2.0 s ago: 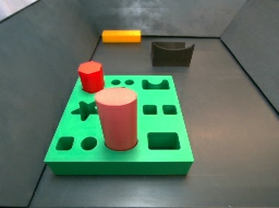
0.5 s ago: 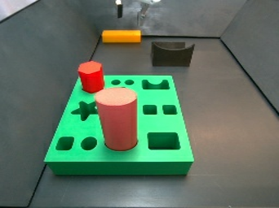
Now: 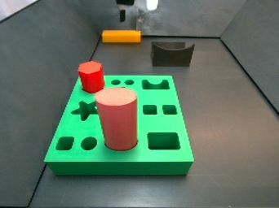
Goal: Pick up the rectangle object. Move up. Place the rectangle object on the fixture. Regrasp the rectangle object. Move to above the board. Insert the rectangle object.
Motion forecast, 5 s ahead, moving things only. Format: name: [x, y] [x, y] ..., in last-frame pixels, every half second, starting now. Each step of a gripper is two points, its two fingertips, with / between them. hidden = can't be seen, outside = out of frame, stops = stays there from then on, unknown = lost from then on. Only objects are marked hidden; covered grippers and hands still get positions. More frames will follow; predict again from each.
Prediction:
orange rectangular block: [122, 36] [122, 36] [122, 36] [122, 36] [121, 37] [120, 39] [120, 38] [119, 32] [119, 24] [119, 8] [118, 0]
gripper: [138, 31]/[124, 24] [133, 38]/[123, 30] [132, 42]/[126, 33] [133, 44]/[130, 34] [137, 45]/[136, 36] [136, 43]/[135, 39] [135, 43]/[135, 39] [136, 41]/[135, 37] [136, 28]/[135, 24] [136, 11]/[135, 8] outside

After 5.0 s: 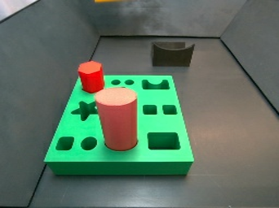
orange rectangular block: [118, 0] [132, 8] [146, 16] [168, 16] [178, 3] [179, 0] [178, 9] [176, 28] [175, 40] [175, 43] [175, 43]
gripper: outside [152, 9]/[147, 6] [167, 14]/[158, 12] [181, 13]/[169, 12] [183, 3]/[170, 4] [181, 3]/[168, 3] [179, 18]/[167, 18] [177, 42]/[166, 42] [177, 52]/[166, 52] [184, 50]/[160, 50] [189, 32]/[163, 32]

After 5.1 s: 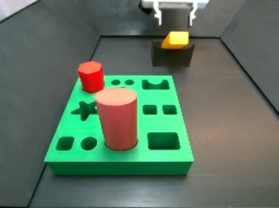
gripper: [189, 28]/[163, 27] [196, 14]/[167, 12] outside outside outside outside outside outside outside [193, 22]/[164, 22] [190, 42]/[162, 43]

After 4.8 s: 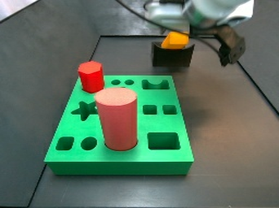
orange rectangular block: [175, 43] [174, 40] [177, 24] [177, 5] [170, 0] [154, 0] [141, 0] [150, 15] [162, 35] [172, 65] [173, 93]
gripper: [191, 35]/[163, 35] [184, 41]/[171, 41] [186, 22]/[172, 23] outside outside outside outside outside [180, 2]/[149, 1] [188, 55]/[158, 55] [189, 83]/[160, 83]

